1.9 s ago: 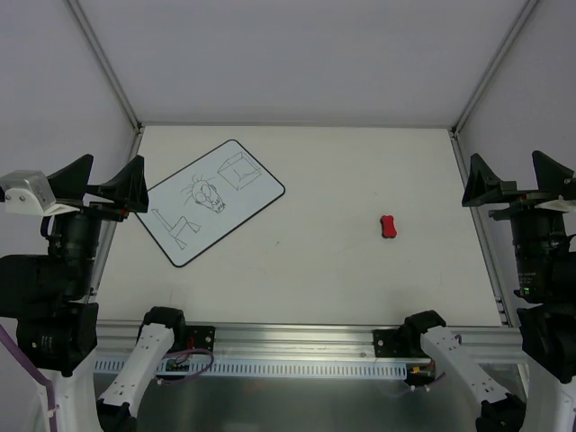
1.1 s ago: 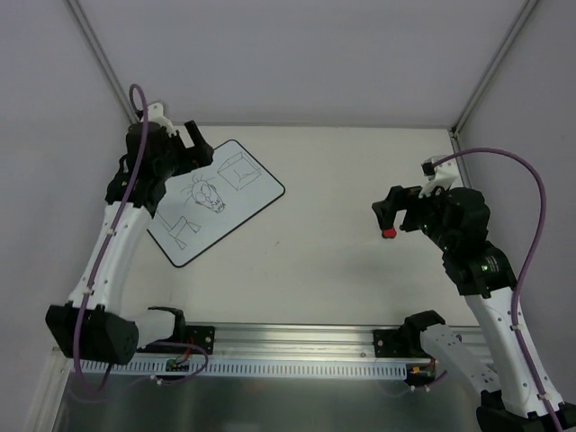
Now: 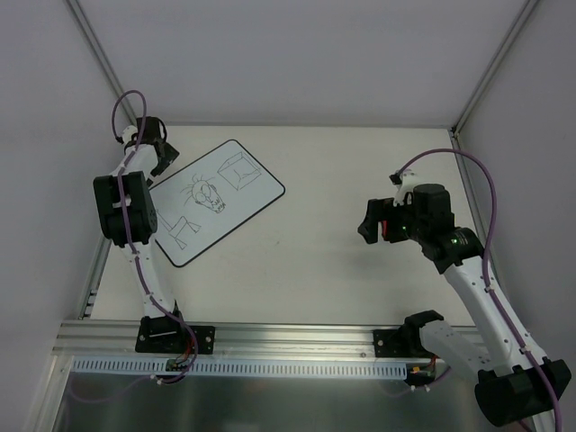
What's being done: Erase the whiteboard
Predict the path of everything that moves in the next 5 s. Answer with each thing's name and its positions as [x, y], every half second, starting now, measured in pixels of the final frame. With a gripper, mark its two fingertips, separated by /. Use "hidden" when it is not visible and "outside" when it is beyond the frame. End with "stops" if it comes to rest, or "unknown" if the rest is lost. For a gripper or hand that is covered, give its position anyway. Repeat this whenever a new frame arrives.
black-rimmed whiteboard: [207, 200] [207, 200] [208, 201] [217, 209] [232, 223] [239, 238] [240, 241] [240, 241] [244, 239] [257, 236] [269, 234]
robot's left gripper: [150, 181]/[168, 161] [152, 184]/[169, 168] [154, 185]/[170, 172] [169, 187]/[186, 178] [192, 192]/[211, 186] [204, 203]/[222, 196] [179, 219]/[204, 202] [169, 257]/[192, 237] [171, 256]/[191, 238] [189, 247]/[210, 231] [198, 247]/[221, 232]
robot's right gripper: [360, 228]/[389, 222] [359, 230]/[388, 225] [360, 231]/[389, 225] [362, 231]/[390, 224] [363, 235]/[392, 229] [376, 230]/[406, 236] [385, 220]/[415, 228] [382, 215]/[411, 223] [379, 212]/[409, 220] [380, 218]/[409, 227] [384, 216]/[404, 222]

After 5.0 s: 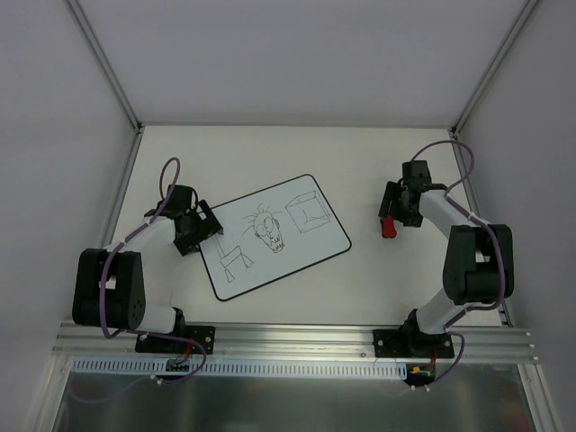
red bone-shaped eraser: [388, 227] [388, 227] [385, 225] [335, 212] [291, 223] [284, 228] [262, 240] [294, 228] [269, 251] [294, 236] [278, 242]
robot's left gripper: [198, 247]/[221, 232] [195, 242]/[221, 227] [186, 239]/[214, 226] [185, 242]/[204, 233] [187, 250]/[196, 244] [195, 222]/[196, 222] [202, 221]/[202, 221] stops
robot's right gripper: [384, 216]/[404, 222] [379, 221]/[397, 225] [386, 223]/[389, 223] [338, 203]/[339, 202] [288, 220]/[290, 219] [284, 225]/[286, 224] [259, 236]/[261, 235] [295, 224]/[296, 224] [267, 246]/[268, 245] [290, 236]/[291, 236] [281, 239]/[282, 238]

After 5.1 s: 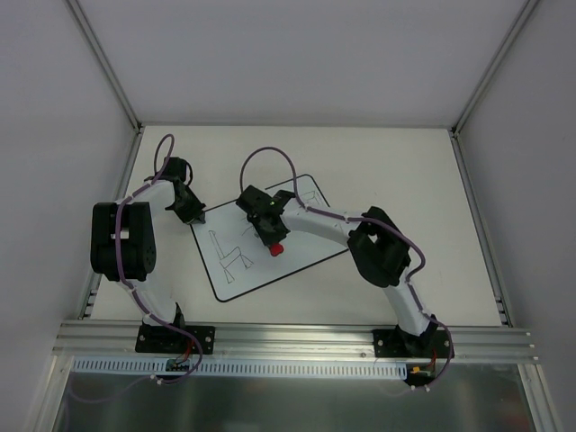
red bone-shaped eraser: [273, 245] [326, 218] [320, 222] [322, 218] [315, 217] [292, 219] [310, 205] [307, 195] [285, 203] [302, 200] [293, 213]
robot's right gripper: [274, 241]/[276, 241] [327, 216]/[329, 216] [320, 220]/[322, 219] [302, 229]/[303, 228] [328, 211]/[329, 211] [283, 218]/[284, 217] [315, 201]/[316, 201] [313, 191]/[314, 190] [279, 204]/[280, 204] [309, 195]/[311, 195] [291, 208]/[293, 207]

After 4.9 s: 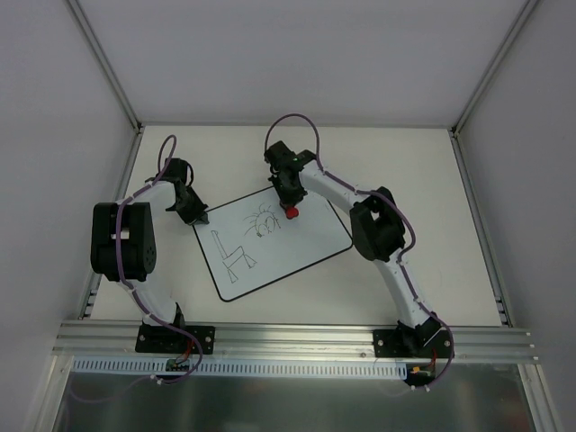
red bone-shaped eraser: [289, 209] [308, 229] [312, 208] [320, 195] [330, 209] [334, 214] [327, 206] [322, 199] [314, 192] [294, 197] [290, 214]
robot's right gripper: [290, 206]/[292, 205] [310, 226]/[311, 225] [314, 201]/[316, 201] [320, 186]/[321, 186] [330, 201]/[331, 201] [338, 216]/[340, 216] [324, 198]/[326, 198] [322, 199]/[327, 198] [313, 186]/[317, 185] [289, 198]/[293, 196] [289, 209]/[294, 208]

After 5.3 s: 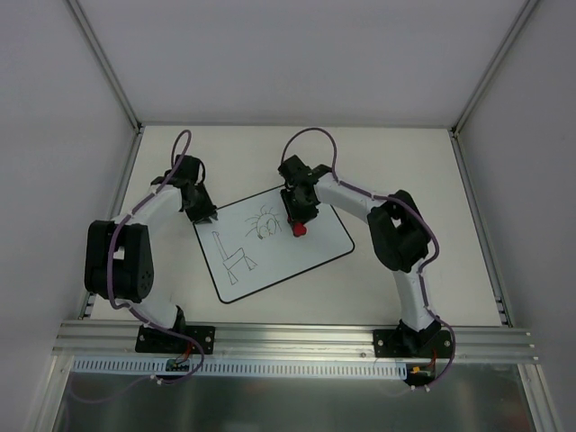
black-rimmed whiteboard: [272, 235] [272, 235] [272, 235] [272, 235] [272, 235] [272, 235] [272, 235] [272, 235] [270, 235] [265, 234] [260, 233]
red bone-shaped eraser: [297, 226] [297, 226] [297, 226] [297, 226] [297, 226] [296, 226] [295, 227] [291, 228] [278, 227] [258, 224] [238, 220]
robot's left gripper: [211, 219]/[215, 217] [237, 214]/[260, 207] [279, 216]/[301, 213] [288, 219]/[304, 217] [290, 222]/[301, 221] [289, 224]/[301, 222] [291, 223]/[298, 223] [286, 225]/[293, 225] [276, 225]/[282, 225] [252, 224]/[259, 223] [235, 218]/[241, 217]
robot's right gripper: [294, 224]/[302, 221] [313, 214]/[341, 211] [361, 232]/[392, 234] [357, 239]/[387, 242] [354, 240]/[384, 242] [351, 240]/[380, 242] [346, 236]/[371, 238] [342, 236]/[356, 236] [345, 236]/[347, 236] [342, 235]/[342, 235] [340, 235]/[340, 235]

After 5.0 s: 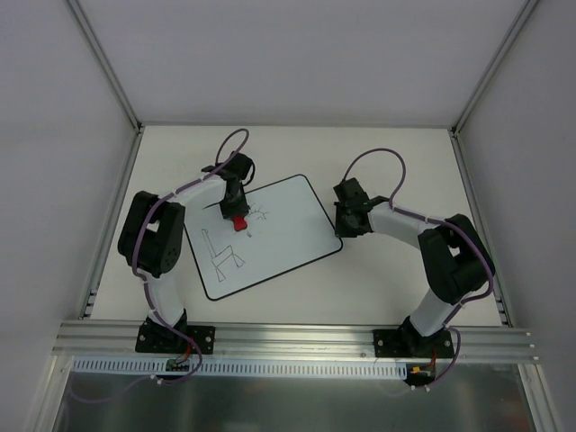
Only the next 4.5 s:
red bone-shaped eraser: [238, 220] [256, 213] [245, 206] [264, 211] [246, 226] [244, 234] [269, 235] [218, 237] [198, 242] [208, 247]
robot's left gripper: [235, 218]/[241, 217] [273, 215]/[280, 215] [234, 203]/[240, 202] [270, 206]/[276, 207] [235, 226]/[241, 226] [239, 231]/[245, 230] [272, 232]/[278, 231] [207, 238]/[212, 234] [189, 239]/[194, 236] [206, 246]/[212, 243]

